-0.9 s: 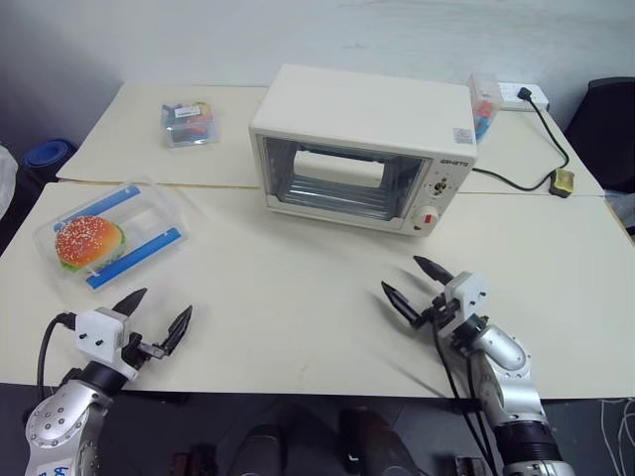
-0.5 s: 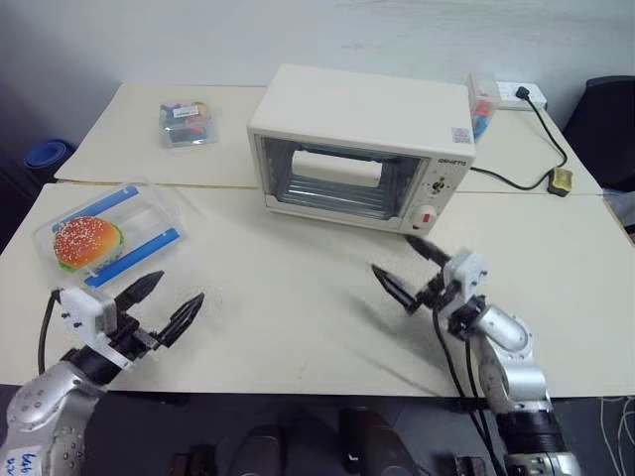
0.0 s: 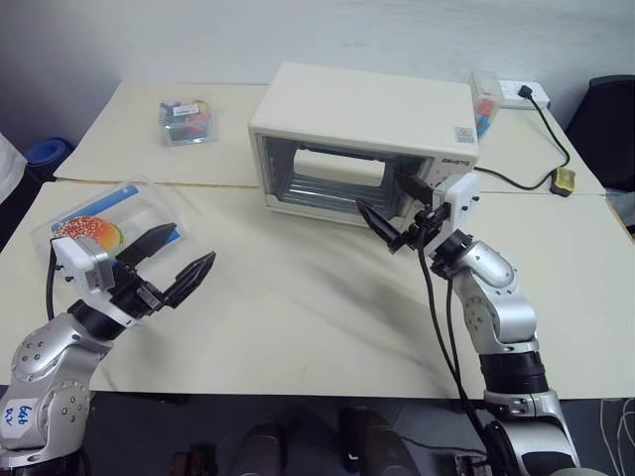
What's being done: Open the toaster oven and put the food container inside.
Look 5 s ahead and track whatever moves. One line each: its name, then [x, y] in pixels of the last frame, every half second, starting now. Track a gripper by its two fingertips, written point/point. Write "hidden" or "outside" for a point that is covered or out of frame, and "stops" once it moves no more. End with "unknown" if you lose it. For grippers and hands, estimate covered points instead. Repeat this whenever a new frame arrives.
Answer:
glass toaster oven door with white handle: [339, 182] [336, 196] [331, 219] [327, 247] [327, 254] [335, 253] [329, 254] stops
clear food container with blue clips: [110, 239] [110, 239] [110, 239] [110, 239] [110, 239] [122, 232] [112, 235] [101, 234] [127, 229] [264, 232] [315, 232]
toy sesame hamburger: [88, 244] [88, 244] [88, 244] [88, 244] [88, 244] [101, 236] [92, 240] [83, 243] [109, 227] [238, 219] [288, 218]
left gripper: [177, 224]/[215, 252] [191, 219]/[223, 242] [238, 178]/[245, 185] [264, 227]/[266, 231] [194, 254]/[218, 263] [50, 284]/[61, 292] [61, 270]/[64, 276] [55, 269]/[57, 273] [61, 235]/[62, 239] [190, 211]/[191, 215] [253, 205]/[253, 209]
right gripper: [356, 199]/[394, 172] [336, 243]/[370, 207] [341, 288]/[367, 244] [384, 309]/[408, 268] [383, 289]/[405, 245] [354, 286]/[371, 233] [346, 284]/[364, 232] [345, 282]/[365, 230] [351, 279]/[371, 229] [373, 288]/[397, 243] [389, 291]/[417, 250]

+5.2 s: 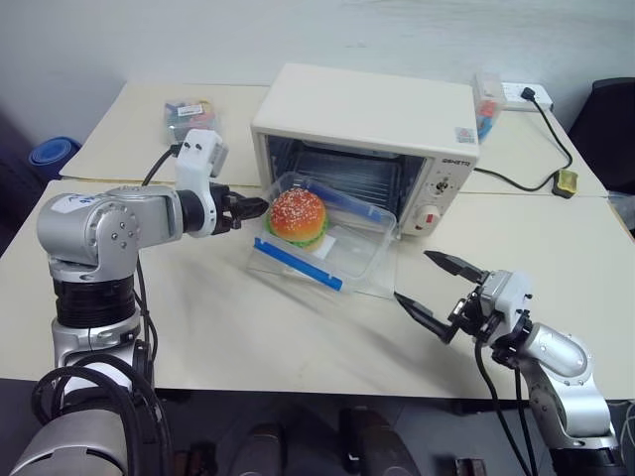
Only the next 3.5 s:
glass toaster oven door with white handle: [326, 254] [326, 254] [333, 253] [330, 252] [322, 255] [328, 233] [332, 207] [337, 182]
clear food container with blue clips: [324, 232] [323, 231] [331, 216] [342, 181] [338, 172] stops
toy sesame hamburger: [298, 218] [297, 217] [305, 202] [318, 172] [315, 160] stops
left gripper: [268, 203]/[268, 207] [219, 221]/[228, 232] [282, 245]/[283, 249] [290, 211]/[292, 214] [269, 213]/[271, 216] [231, 220]/[241, 232] [203, 216]/[222, 238] [174, 209]/[204, 242]
right gripper: [394, 292]/[424, 252] [358, 316]/[362, 296] [351, 259]/[353, 255] [348, 219]/[350, 215] [344, 219]/[346, 216] [362, 223]/[364, 219] [374, 211]/[377, 206] [397, 177]/[400, 173]

